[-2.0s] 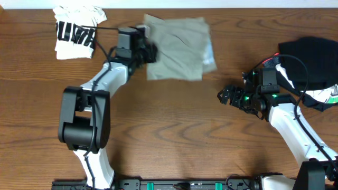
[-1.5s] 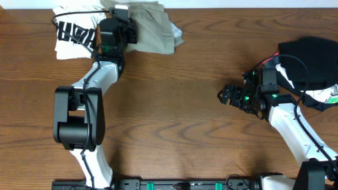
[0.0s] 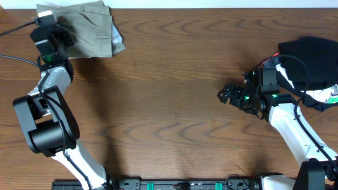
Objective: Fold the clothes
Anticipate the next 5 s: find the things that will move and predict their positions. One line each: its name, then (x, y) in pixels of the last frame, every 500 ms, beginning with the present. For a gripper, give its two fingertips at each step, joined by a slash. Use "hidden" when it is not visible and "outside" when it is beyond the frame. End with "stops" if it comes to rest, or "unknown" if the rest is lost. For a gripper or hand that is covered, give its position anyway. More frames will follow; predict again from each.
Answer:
folded khaki shorts: (83, 31) (84, 34) (84, 37) stops
robot's left gripper: (51, 26)/(55, 25) (29, 36)/(54, 28) (36, 27)/(61, 18) (35, 23)/(61, 14) (35, 27)/(59, 18) (46, 39)/(67, 31) (29, 9)/outside (55, 36)/(75, 27) (35, 18)/(56, 3) (52, 47)/(70, 32) (61, 56)/(77, 43)

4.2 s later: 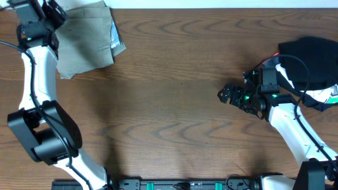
robot's left gripper: (35, 27)/(56, 11) (60, 56)/(77, 41) (58, 54)/(76, 41) (31, 17)/(57, 1) (42, 56)/(77, 48) (79, 95)/(113, 103) (95, 104)/(122, 108) stops
robot's right gripper: (219, 94)/(239, 102) (219, 94)/(239, 103) (220, 94)/(240, 102) (215, 90)/(234, 97) (229, 87)/(251, 89) (261, 129)/(287, 130) (269, 136)/(297, 142) (263, 149)/(290, 157) (261, 153)/(288, 161) (271, 132)/(300, 137) (256, 107)/(286, 107)

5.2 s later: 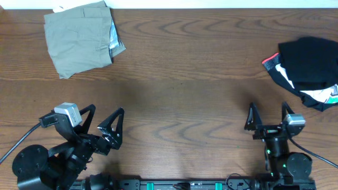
robot's left gripper: (95, 104)/(122, 108) (95, 104)/(122, 108) (95, 104)/(122, 108) (95, 104)/(122, 108) (96, 105)/(123, 109) (105, 110)/(131, 115) (103, 105)/(129, 107) (94, 110)/(119, 108) (89, 108)/(115, 104) stops
robot's right gripper: (252, 103)/(281, 102) (245, 104)/(273, 101) (242, 107)/(271, 103) stops

